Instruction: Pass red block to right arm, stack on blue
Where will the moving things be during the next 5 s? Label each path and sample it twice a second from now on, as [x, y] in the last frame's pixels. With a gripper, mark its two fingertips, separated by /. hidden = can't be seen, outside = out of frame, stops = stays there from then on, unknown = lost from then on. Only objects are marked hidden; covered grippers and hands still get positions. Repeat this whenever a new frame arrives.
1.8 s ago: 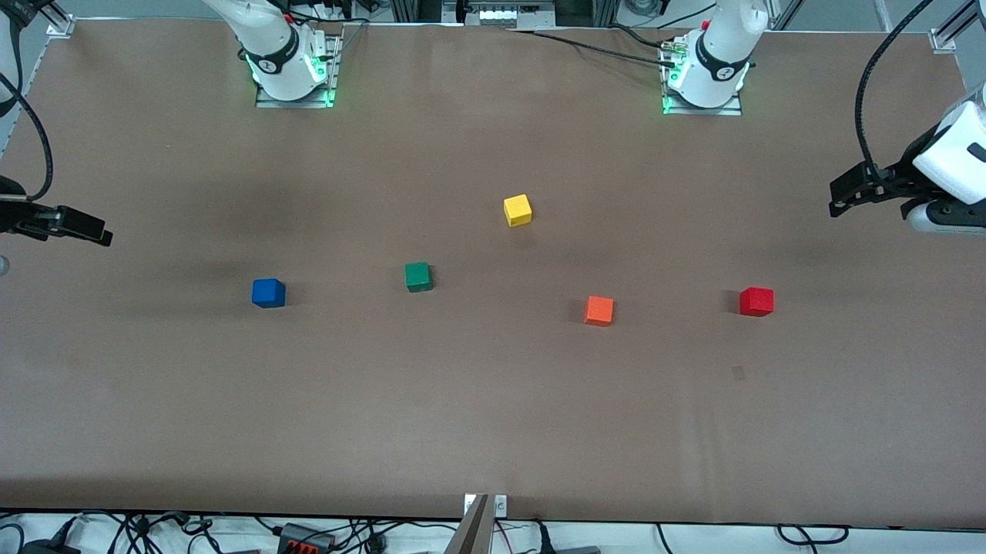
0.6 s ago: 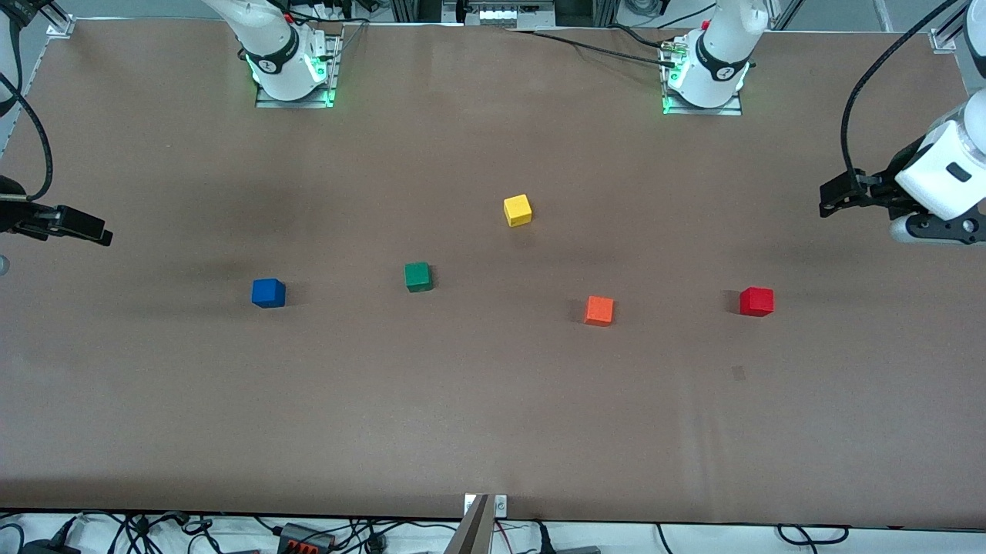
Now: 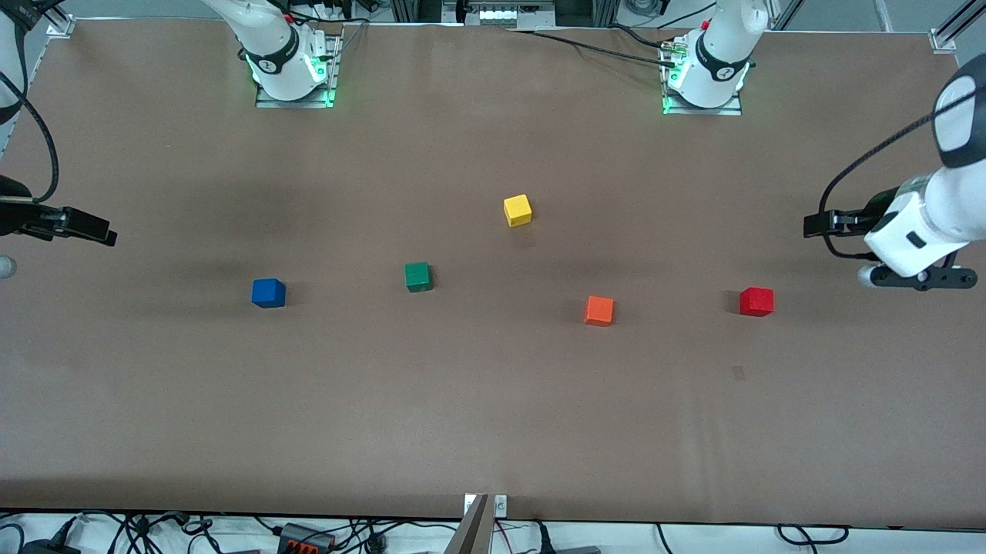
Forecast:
red block: [756, 302] [756, 302] [756, 302] [756, 302] [756, 302] [756, 302] [769, 298] [738, 289] [685, 279] [628, 269] [568, 261]
robot's left gripper: [807, 231]/[864, 232] [781, 271]/[830, 277] [754, 293]/[797, 301] [748, 298]/[789, 308] [742, 298]/[782, 308] [745, 301]/[768, 307] [765, 297]/[790, 306] [734, 278]/[760, 295] [677, 264]/[690, 293] [618, 251]/[621, 286] [559, 245]/[561, 280]
robot's right gripper: [55, 235]/[112, 240] [63, 237]/[119, 241] [83, 240]/[137, 244] [106, 244]/[158, 247] [166, 249]/[212, 249] [266, 262]/[294, 263] [348, 279]/[365, 284] [437, 273]/[448, 281] [456, 283]/[456, 299] [476, 280]/[474, 294] [488, 265]/[485, 267]

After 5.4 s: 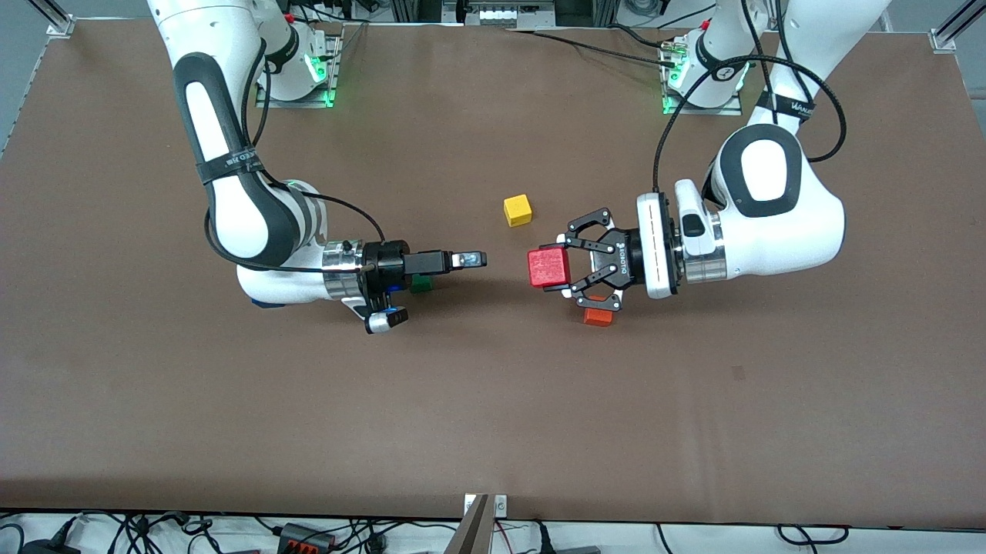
red block: [549, 266] [542, 268] [529, 263] [525, 263] [525, 263] [525, 264] [525, 265] [525, 266] [525, 267] [519, 270] [491, 273]
robot's left gripper: [539, 252]/[543, 287] [534, 253]/[537, 288] [519, 248]/[522, 283] [515, 249]/[518, 283] [515, 250]/[519, 284] [515, 251]/[519, 285] [515, 251]/[519, 285] [515, 252]/[519, 286] [520, 239]/[527, 297] [523, 240]/[531, 299] [559, 237]/[566, 296]
robot's right gripper: [488, 258]/[484, 257] [494, 252]/[491, 250] [507, 250]/[506, 248] [511, 257]/[510, 256] [516, 258]/[514, 256] [523, 259]/[521, 257] [531, 256]/[528, 253] [532, 256]/[530, 253] [532, 258]/[530, 255] [527, 260]/[526, 256] [503, 272]/[505, 268]

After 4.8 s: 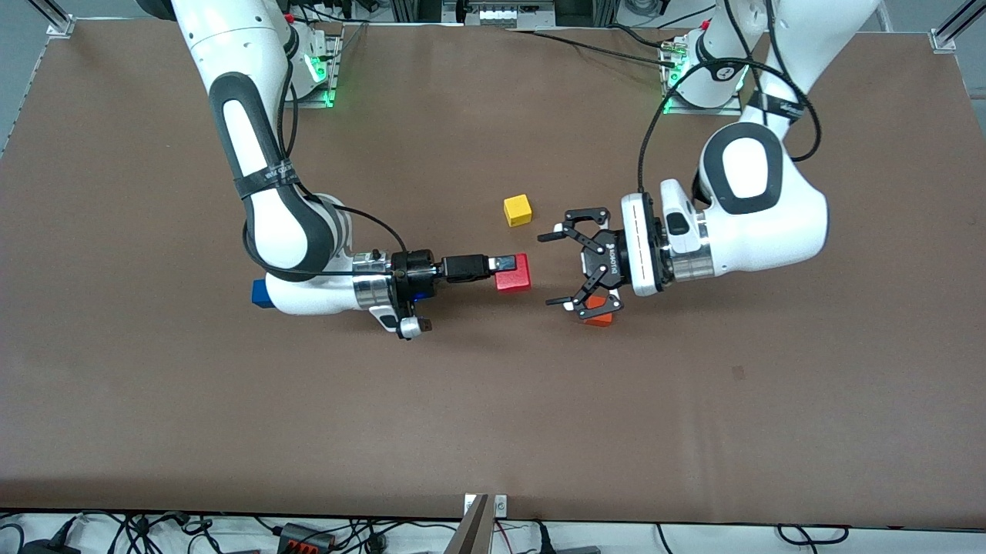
red block: [513, 272] [470, 273] [392, 269] [315, 268] [256, 272] [222, 273] [226, 277] [239, 282] [250, 282] stops
robot's left gripper: [538, 242]/[545, 300] [565, 232]/[574, 289] [622, 233]/[645, 281] [698, 249]/[743, 282] [761, 250]/[822, 258] [801, 245]/[865, 243] [820, 230]/[882, 227] [803, 197]/[865, 195] stops
robot's right gripper: [516, 265]/[517, 261] [482, 273]/[487, 267] [390, 259]/[401, 252] [300, 264]/[318, 255] [245, 270]/[268, 261] [202, 269]/[227, 260] [208, 274]/[234, 267] [223, 280]/[249, 275] [234, 277]/[260, 273] stops

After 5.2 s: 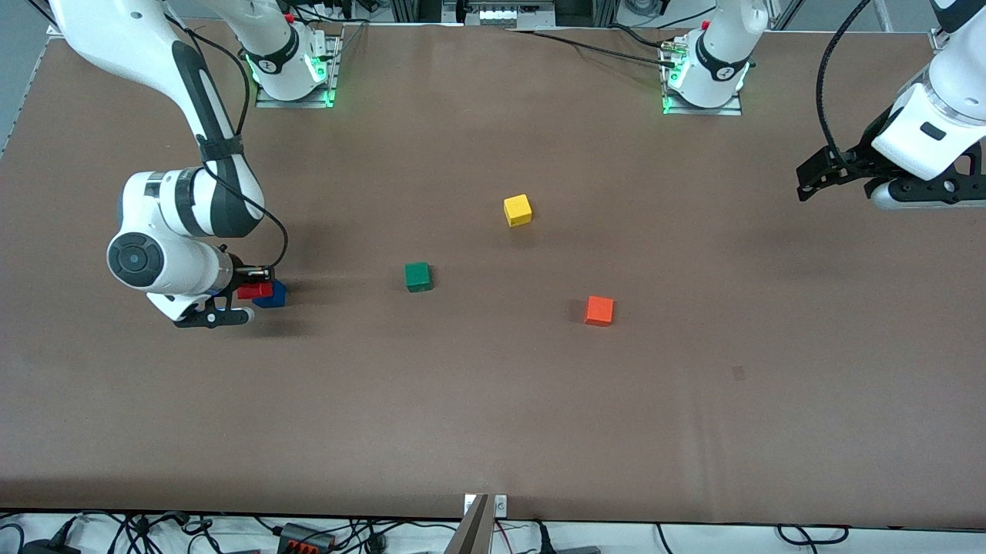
robot's right gripper: [239, 279]/[265, 278] [238, 276]/[264, 276] [241, 275]/[267, 275] [239, 275]/[265, 276] [241, 276]/[267, 277] [241, 276]/[268, 277] [237, 275]/[270, 277] [230, 275]/[273, 276] [201, 267]/[250, 270] [147, 269]/[203, 276] [138, 274]/[195, 281]

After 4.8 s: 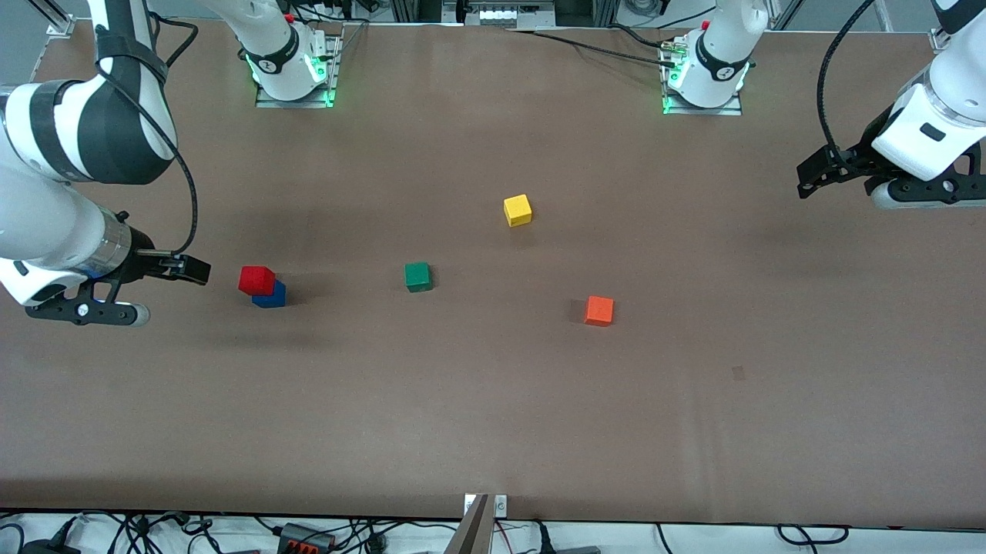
robot's right gripper: [144, 273]/[201, 279] [101, 269]/[157, 280] [38, 248]/[95, 260] [20, 243]/[79, 253] [21, 238]/[80, 246] [17, 235]/[78, 243] [21, 231]/[84, 237] [33, 227]/[95, 233] [46, 198]/[108, 203] [49, 197]/[111, 202] [54, 196]/[115, 200]

